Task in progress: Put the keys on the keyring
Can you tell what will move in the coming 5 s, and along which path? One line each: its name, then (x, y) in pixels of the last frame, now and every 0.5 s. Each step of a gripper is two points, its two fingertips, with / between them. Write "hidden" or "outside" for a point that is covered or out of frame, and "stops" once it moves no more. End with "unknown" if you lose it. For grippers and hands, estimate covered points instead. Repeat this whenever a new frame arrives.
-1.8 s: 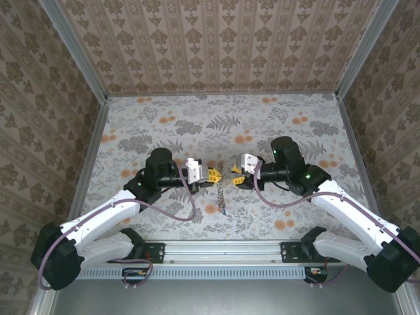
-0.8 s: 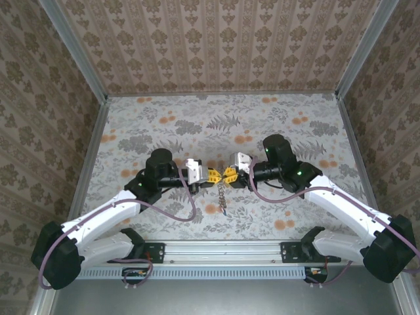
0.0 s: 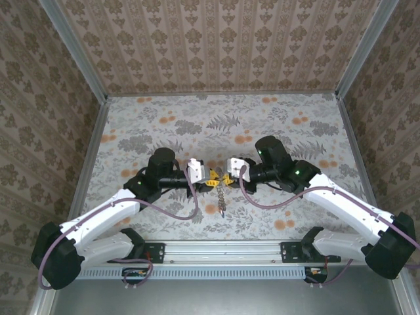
key with yellow tag: (223, 179) (221, 180) (226, 179) (228, 178) (231, 179) (232, 182) (232, 182) (232, 178) (230, 180) (226, 180) (224, 178)
robot's left gripper: (219, 178)/(219, 183) (219, 179)/(220, 182) (222, 178)/(222, 178) (226, 176)/(226, 176) (228, 179)/(228, 179) (229, 180)/(229, 180) (228, 178)/(228, 179) (228, 177)/(228, 177) (225, 177)/(225, 177) (220, 180)/(220, 180) (219, 180)/(219, 180)
robot's right gripper: (224, 181)/(224, 180) (222, 181)/(222, 180) (227, 182)/(227, 177) (231, 182)/(231, 177) (233, 180)/(233, 175) (232, 181)/(232, 179) (230, 180)/(230, 179) (227, 180)/(227, 175) (233, 192)/(234, 183) (226, 189)/(228, 179) (218, 182)/(221, 175)

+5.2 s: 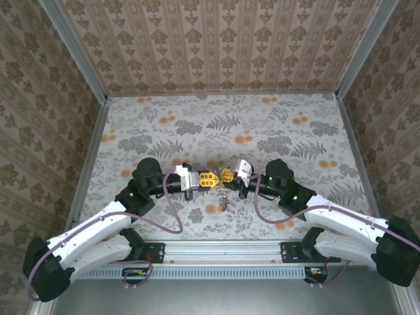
robot's right gripper: (218, 177)/(219, 175) (225, 181)/(225, 181) (227, 181)/(227, 178) (226, 185)/(227, 177) (224, 191)/(227, 177) (217, 190)/(220, 177) (218, 185)/(221, 176) (221, 181)/(222, 180) (225, 180)/(225, 180) (225, 179)/(225, 178) (229, 175)/(229, 175)

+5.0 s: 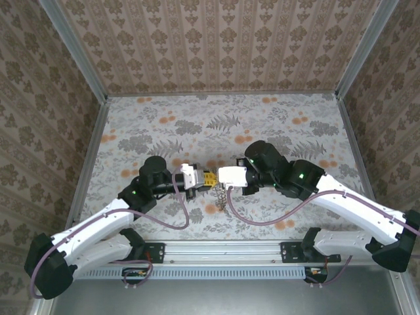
large metal keyring disc: (220, 188) (222, 178) (223, 169) (213, 168) (182, 179) (202, 179) (225, 167) (232, 164) (235, 164) (239, 164) (240, 164)
key with blue tag: (226, 212) (232, 201) (237, 191) (231, 183) (196, 192) (217, 195) (239, 185) (243, 184) stops
key with pink tag: (221, 205) (227, 196) (230, 186) (216, 184) (173, 200) (187, 200) (208, 186) (213, 181) (215, 179) (217, 177) (217, 177)
key with yellow tag: hidden hidden (226, 152) hidden hidden hidden hidden hidden hidden (264, 156) (264, 156)
robot's left gripper: (218, 180)/(218, 180) (218, 173)/(219, 179) (185, 152)/(195, 167) (138, 161)/(160, 158) (128, 164)/(148, 155) (129, 165)/(149, 156) (144, 165)/(164, 161) (143, 159)/(165, 159) (122, 145)/(148, 144) (137, 155)/(161, 163) (134, 153)/(156, 156)
robot's right gripper: (229, 175)/(229, 175) (233, 162)/(232, 162) (232, 145)/(232, 144) (217, 153)/(216, 153) (188, 165)/(188, 164) (223, 164)/(223, 163) (250, 161)/(250, 160) (271, 161)/(274, 152) (272, 139)/(291, 121) (276, 154)/(300, 148) (282, 151)/(305, 150)

